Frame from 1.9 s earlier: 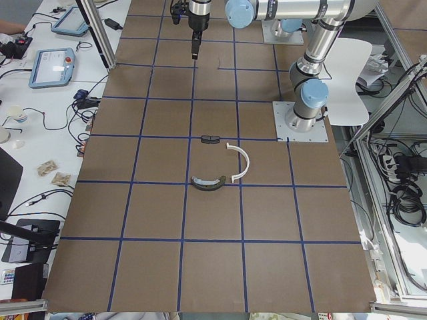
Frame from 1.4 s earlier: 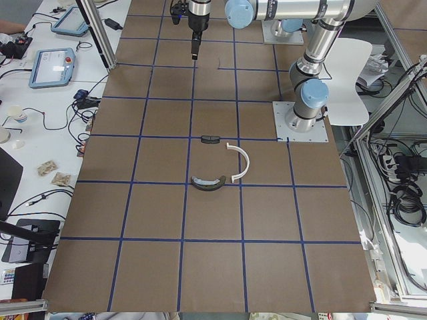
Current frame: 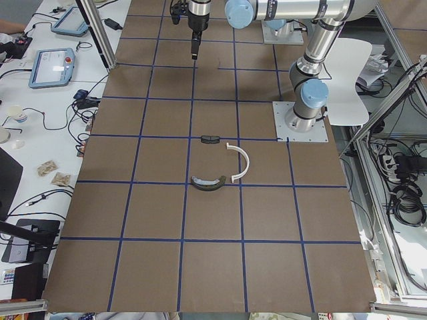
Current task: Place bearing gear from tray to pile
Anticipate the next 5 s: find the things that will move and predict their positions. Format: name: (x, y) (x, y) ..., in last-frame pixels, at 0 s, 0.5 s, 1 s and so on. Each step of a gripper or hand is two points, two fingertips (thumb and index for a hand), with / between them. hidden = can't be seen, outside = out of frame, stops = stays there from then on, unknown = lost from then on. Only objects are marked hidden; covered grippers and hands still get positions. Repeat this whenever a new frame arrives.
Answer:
robot's right gripper: outside outside outside outside outside outside outside outside outside (191, 16)/(190, 15) (201, 54)/(201, 53)

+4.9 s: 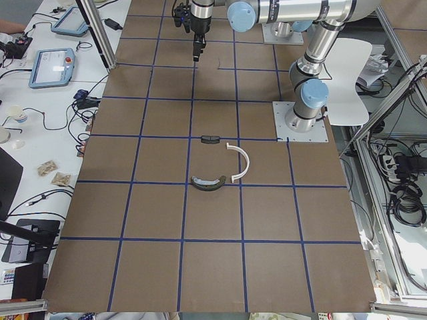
small black bearing gear: hidden hidden (204, 69) (204, 69) (204, 69) (204, 69) (204, 69) (200, 71) (195, 73) (197, 94) (201, 120)
robot's left gripper: (196, 61)/(198, 48) (196, 63)/(198, 49) (198, 63)/(200, 48) (191, 56)/(193, 42) (194, 63)/(198, 51) (198, 73)/(200, 63) (202, 75)/(204, 65) (204, 69)/(204, 67) (198, 71)/(198, 69) (190, 98)/(191, 96) (202, 133)/(202, 130)
robot's right gripper: (200, 50)/(200, 49) (203, 67)/(203, 66) (196, 48)/(194, 39) (194, 11)/(189, 3) outside outside outside outside outside outside outside

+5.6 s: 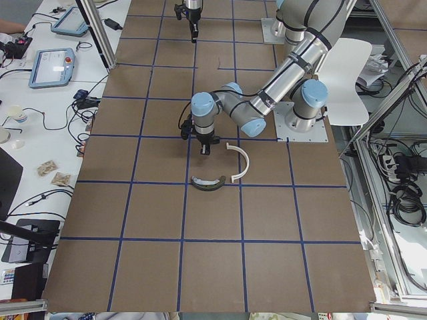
small black bearing gear: (194, 41) (199, 60) (201, 73) (201, 75) (201, 75) (201, 75) (201, 75) (199, 76) (197, 78) (194, 104) (193, 129)
robot's left gripper: (208, 154)/(208, 152) (204, 154)/(205, 149) (192, 128)/(195, 114) (187, 84)/(188, 72) (191, 77)/(191, 66) (200, 79)/(200, 69) (201, 79)/(202, 70) (201, 79)/(202, 74) (195, 79)/(195, 77) (187, 97)/(189, 94) (194, 132)/(196, 128)
robot's right gripper: (194, 41)/(193, 39) (201, 71)/(201, 68) (197, 71)/(196, 65) (183, 42)/(183, 31) outside outside outside outside outside outside outside

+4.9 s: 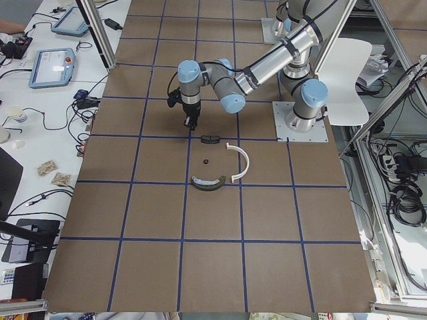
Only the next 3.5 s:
small black bearing gear: (192, 128) (196, 139) (200, 150) (202, 155) stops
human hand: outside outside outside outside outside (26, 24)/(38, 17) (27, 17)/(36, 13) (28, 9)/(34, 8)
robot's left gripper: (193, 128)/(195, 125) (196, 151)/(198, 147) (200, 155)/(202, 151) (205, 156)/(206, 152) (204, 158)/(206, 152) (194, 149)/(201, 134) (192, 99)/(195, 85) (192, 57)/(195, 44)

